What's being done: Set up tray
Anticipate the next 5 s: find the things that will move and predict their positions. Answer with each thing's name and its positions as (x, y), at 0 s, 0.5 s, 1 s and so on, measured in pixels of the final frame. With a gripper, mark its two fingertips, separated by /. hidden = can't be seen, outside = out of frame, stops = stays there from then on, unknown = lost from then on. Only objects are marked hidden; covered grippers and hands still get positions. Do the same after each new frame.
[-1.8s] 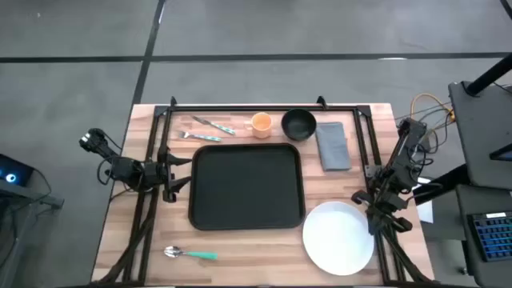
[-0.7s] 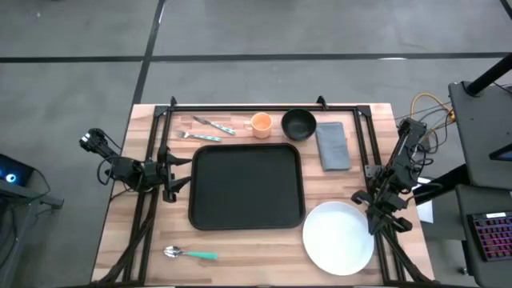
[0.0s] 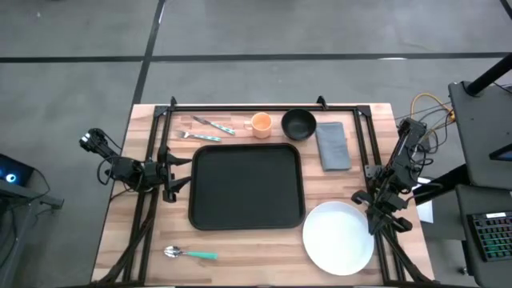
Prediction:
robot's left gripper: (192, 163)/(194, 178) (192, 163)/(194, 178) (192, 163)/(194, 178) (192, 163)/(194, 178) (192, 163)/(194, 178) (192, 163)/(194, 178) (192, 163)/(194, 178) (193, 163)/(194, 178) (193, 163)/(193, 177) (193, 163)/(193, 177) (188, 149)/(194, 162)
robot's right gripper: (371, 235)/(370, 235) (370, 235)/(370, 235) (370, 235)/(370, 235) (371, 235)/(370, 235) (371, 235)/(370, 235) (371, 235)/(370, 235) (370, 235)/(370, 235) (371, 235)/(370, 235) (373, 225)/(373, 225) (355, 193)/(355, 193) (341, 164)/(341, 164)

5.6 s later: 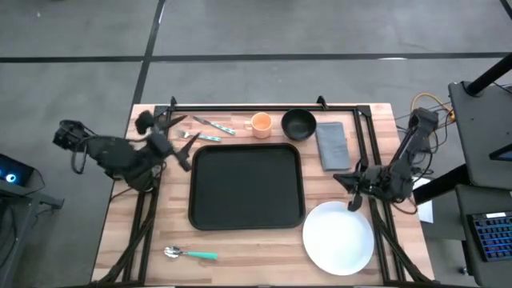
orange mug: (260, 126) (260, 126) (260, 126) (260, 126) (260, 126) (256, 129) (237, 144) (217, 159) (208, 160) stops
robot's left gripper: (192, 117)/(204, 132) (235, 103)/(237, 118) (255, 113)/(253, 126) (258, 117)/(256, 128) (257, 124)/(255, 135) (258, 127)/(257, 127) (239, 144)/(239, 144) (215, 167)/(215, 167) (208, 167)/(208, 167) (208, 164)/(208, 165) (210, 156)/(210, 161)
robot's right gripper: (333, 176)/(333, 176) (325, 190)/(325, 190) (320, 200)/(320, 200) (306, 211)/(306, 211) (298, 211)/(298, 211) (298, 211)/(298, 211) (299, 211)/(299, 211) (307, 206)/(307, 206) (316, 194)/(316, 194) stops

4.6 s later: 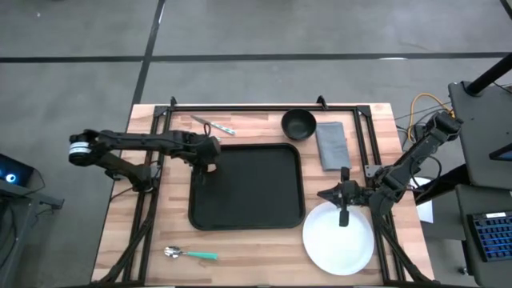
white plate: (338, 238) (338, 238) (338, 238) (338, 238) (338, 238) (338, 238) (336, 238) (335, 238) (303, 216) (271, 197) (256, 192)
robot's left gripper: (208, 164)/(208, 165) (211, 154)/(212, 159) (197, 145)/(197, 151) (195, 154)/(195, 159) (196, 152)/(196, 157) (195, 152)/(196, 157) (195, 152)/(196, 157) (196, 152)/(196, 157) (198, 152)/(198, 157) (201, 150)/(202, 155) (201, 150)/(202, 155)
robot's right gripper: (317, 194)/(317, 194) (319, 192)/(319, 192) (322, 208)/(322, 208) (341, 204)/(342, 200) (347, 206)/(350, 199) (349, 212)/(352, 206) (350, 214)/(352, 210) (352, 211)/(352, 211) (328, 189)/(328, 189) (291, 175)/(291, 175) (273, 166)/(273, 166)

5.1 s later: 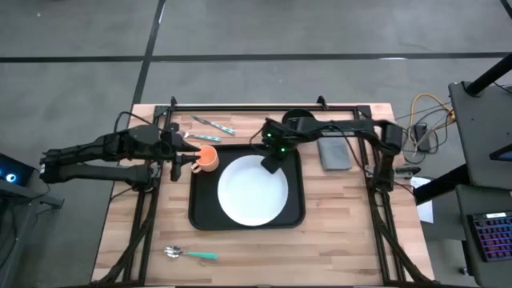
white plate: (253, 190) (249, 182) (248, 180) (247, 182) (248, 183) (247, 185) stops
robot's right gripper: (270, 166)/(270, 166) (266, 159)/(266, 159) (267, 162)/(267, 162) (263, 159)/(263, 159) (262, 160)/(262, 160) (261, 159)/(263, 158) (286, 125)/(290, 122) (307, 112)/(314, 110) (308, 118)/(314, 115) (311, 114)/(318, 112) (312, 120)/(318, 118)

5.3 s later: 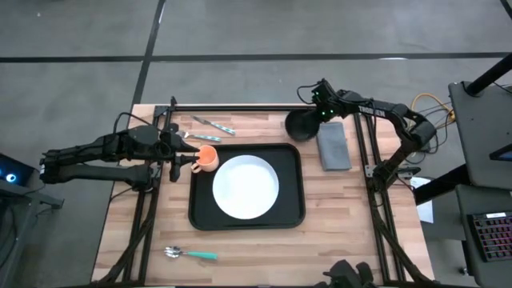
black bowl: (302, 125) (287, 139) (273, 153) (259, 166) (249, 172) (246, 177) stops
robot's right gripper: (314, 119)/(314, 119) (320, 116)/(320, 116) (298, 145)/(298, 145) (263, 151)/(263, 151) (250, 159)/(250, 159) (248, 162)/(248, 162) (248, 165)/(248, 165) (245, 166)/(245, 163) (248, 166)/(249, 161) (276, 138)/(278, 133) (308, 143)/(314, 137)

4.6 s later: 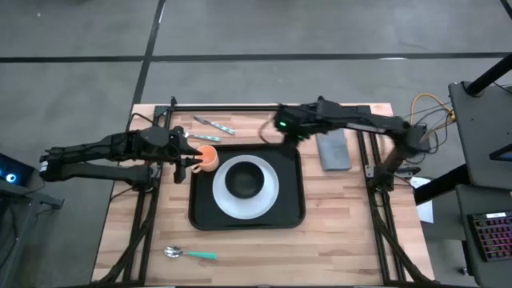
folded gray napkin: (333, 146) (333, 146) (333, 146) (333, 146) (333, 146) (333, 146) (334, 146) (336, 150) (338, 168) (329, 187) (314, 201)
robot's right gripper: (286, 140)/(289, 134) (310, 142)/(316, 136) (311, 126)/(319, 122) (311, 134)/(319, 130) (311, 128)/(319, 125) (312, 129)/(320, 126) (318, 127)/(325, 125) (322, 129)/(322, 129) (328, 139)/(328, 139) (332, 171)/(332, 171) (300, 185)/(300, 185)

